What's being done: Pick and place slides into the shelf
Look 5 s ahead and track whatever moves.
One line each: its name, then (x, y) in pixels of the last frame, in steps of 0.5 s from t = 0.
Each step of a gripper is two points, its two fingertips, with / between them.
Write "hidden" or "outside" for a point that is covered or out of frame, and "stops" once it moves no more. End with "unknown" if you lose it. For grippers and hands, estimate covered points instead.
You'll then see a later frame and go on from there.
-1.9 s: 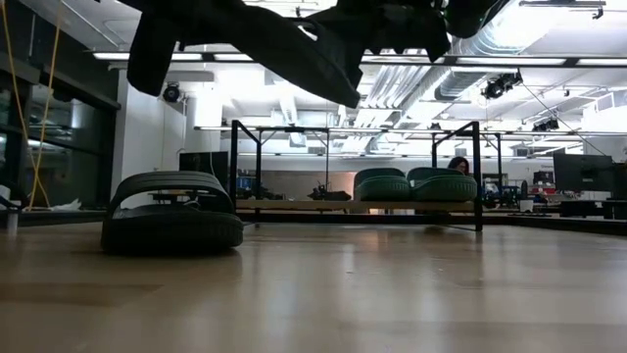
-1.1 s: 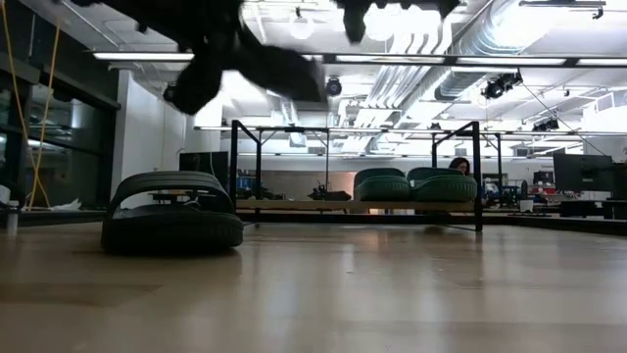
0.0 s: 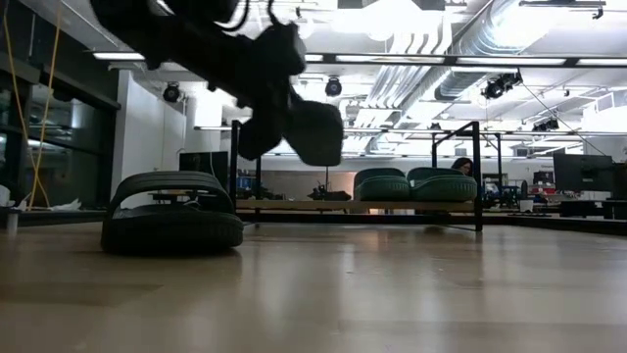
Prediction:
black slide sandal: (310, 128) (320, 148) (331, 168) (333, 173) (332, 175) (332, 178) (333, 181) stops
robot's left gripper: (307, 117)/(307, 121) (325, 141)/(325, 144) (330, 164)/(330, 166) (338, 157)/(338, 160) (332, 165)/(331, 170) (335, 168)/(335, 174) (339, 170)/(337, 181) (338, 167)/(333, 193) (337, 162)/(332, 198) (340, 163)/(334, 199) (342, 145)/(340, 182)

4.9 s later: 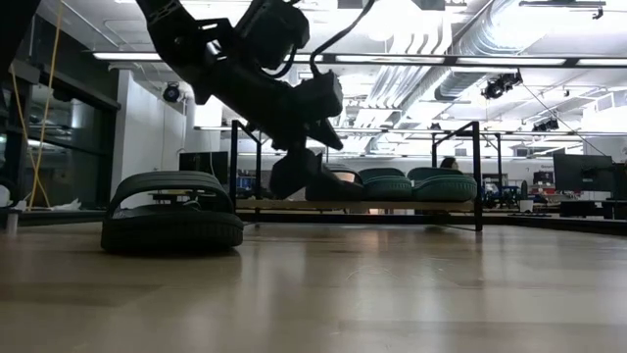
robot's left gripper: (342, 148)/(339, 185) (337, 147)/(335, 182) (344, 141)/(344, 176) (331, 120)/(335, 151) (293, 102)/(297, 118) (263, 111)/(264, 113) (244, 99)/(241, 82) (242, 95)/(238, 76) (244, 92)/(241, 72) stops
robot's right gripper: outside outside outside outside outside outside (297, 86)/(296, 79) (260, 161)/(262, 146) (232, 173)/(235, 157) (211, 193)/(213, 174) (199, 191)/(202, 163)

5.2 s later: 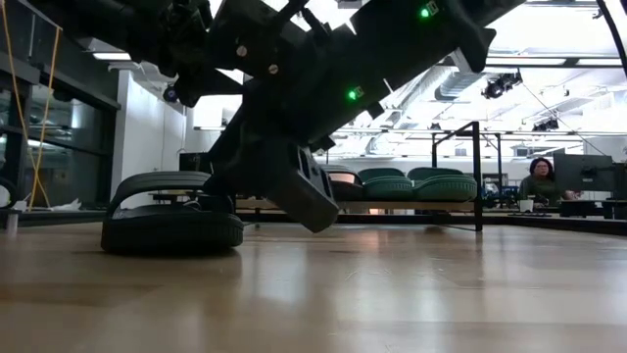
black slide sandal: (171, 215) (171, 215) (176, 214) (180, 212) (187, 208) (203, 175) (245, 115) (285, 56) (304, 85) (292, 105) (280, 125)
robot's left gripper: (244, 92)/(242, 72) (244, 92)/(242, 72) (244, 92)/(242, 72) (244, 92)/(242, 72) (244, 92)/(241, 72) (232, 74)/(229, 54) (205, 62)/(203, 44) (202, 68)/(201, 51) stops
robot's right gripper: (204, 185)/(209, 157) (203, 194)/(207, 165) (207, 197)/(213, 170) (207, 193)/(213, 175) (207, 186)/(208, 185) (228, 145)/(228, 145) (265, 83)/(265, 83) (305, 28)/(305, 28) (317, 58)/(317, 58) (314, 79)/(314, 79) (303, 110)/(303, 110)

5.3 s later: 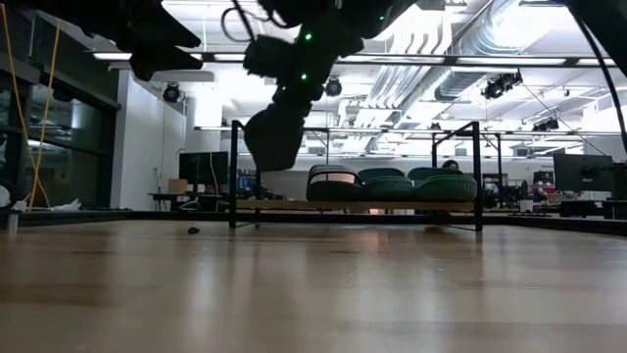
black slide sandal: (273, 137) (275, 160) (274, 173) (270, 181) (270, 184) stops
robot's left gripper: (202, 67)/(201, 50) (202, 67)/(201, 50) (202, 66)/(201, 50) (202, 67)/(201, 50) (202, 67)/(201, 50) (202, 66)/(201, 49) (202, 65)/(200, 48) (195, 41)/(183, 18) (186, 32)/(172, 2) (180, 31)/outside outside
robot's right gripper: (286, 111)/(286, 111) (288, 141)/(288, 141) (284, 151)/(284, 151) (280, 170)/(281, 167) (282, 174)/(289, 163) (287, 165)/(294, 153) (277, 177)/(284, 166) (268, 111)/(275, 109) (258, 67)/(265, 71) (252, 60)/(263, 69) (243, 30)/(252, 46)

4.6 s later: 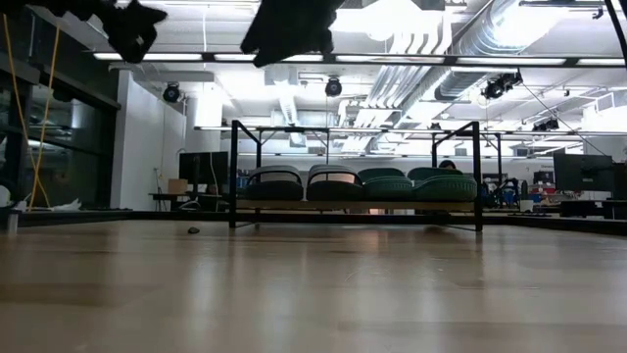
robot's left gripper: (167, 21)/outside outside outside outside outside outside outside (131, 11)/outside (138, 20)/outside (142, 30)/(117, 5) (146, 34)/(120, 12)
robot's right gripper: (245, 51)/(255, 63) (247, 16)/(255, 33) outside/(264, 7) outside/(287, 18) outside outside outside outside outside outside outside

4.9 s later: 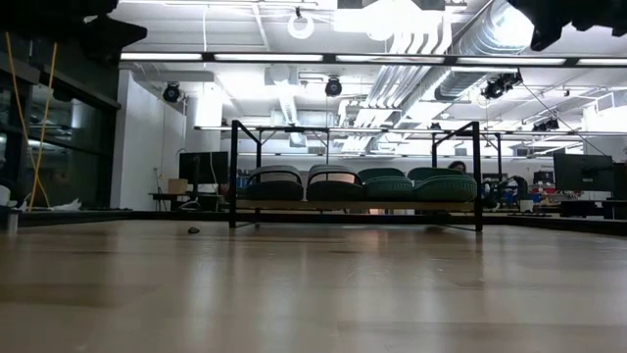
robot's left gripper: (146, 32)/(121, 9) (151, 46)/(129, 26) (163, 74)/(143, 56) (169, 84)/(150, 68) (169, 83)/(151, 66) (164, 95)/(142, 83) (166, 89)/(144, 77) (176, 115)/(165, 107) (177, 121)/(170, 115) stops
robot's right gripper: outside outside outside/(514, 6) outside/(513, 19) (528, 21)/(507, 37) (527, 57)/(506, 69) stops

